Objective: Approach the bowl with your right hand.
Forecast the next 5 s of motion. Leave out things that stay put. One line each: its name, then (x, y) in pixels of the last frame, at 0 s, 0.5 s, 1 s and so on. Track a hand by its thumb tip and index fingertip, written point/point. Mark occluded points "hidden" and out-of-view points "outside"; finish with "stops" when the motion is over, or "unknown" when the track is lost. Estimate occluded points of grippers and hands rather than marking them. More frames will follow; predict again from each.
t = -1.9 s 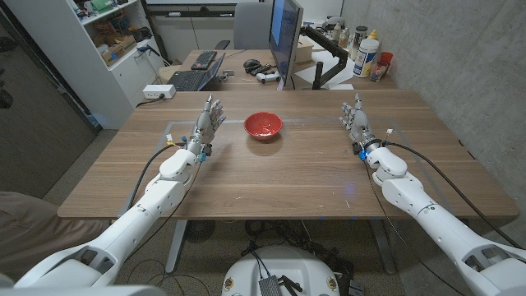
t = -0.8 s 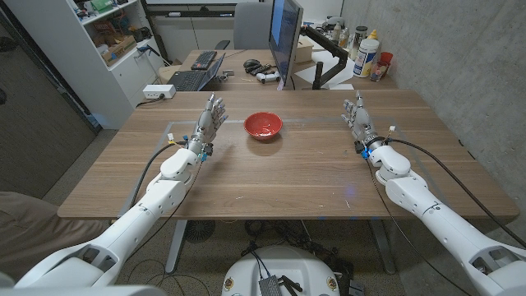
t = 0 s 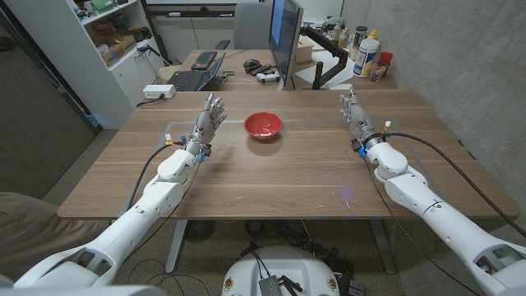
left robot hand: (212, 93)/(220, 98) (211, 94)/(218, 98) (208, 94)/(216, 98) (205, 97)/(214, 101) (201, 97)/(210, 101) (196, 97)/(205, 101) (193, 97)/(202, 101) (191, 97)/(200, 101) (189, 97)/(199, 100) (191, 94)/(200, 98) (192, 93)/(202, 97)
right robot hand: (351, 88)/(341, 95) (346, 87)/(339, 93) (339, 84)/(337, 91) (332, 86)/(333, 89) (324, 89)/(331, 88) (316, 91)/(322, 88) (309, 93)/(314, 89) (303, 96)/(308, 90) (297, 99)/(302, 90) (289, 105)/(294, 95) (283, 110)/(288, 98)

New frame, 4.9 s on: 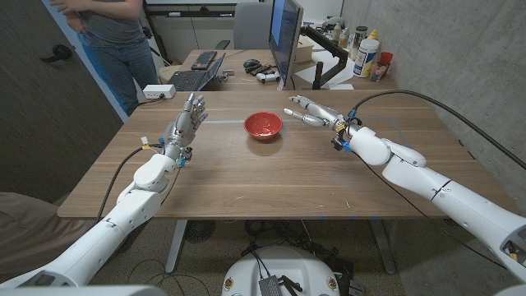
left robot hand: (192, 93)/(202, 96) (192, 95)/(201, 99) (189, 97)/(199, 100) (186, 98)/(196, 101) (184, 99)/(194, 102) (181, 100)/(191, 104) (180, 101)/(190, 104) stops
right robot hand: (284, 109)/(289, 98) (279, 113)/(284, 100) (275, 118)/(280, 103) (271, 121)/(276, 106) (266, 125)/(270, 108) (261, 128)/(266, 110) (258, 130)/(262, 112) (255, 133)/(259, 115) (252, 136)/(256, 118) stops

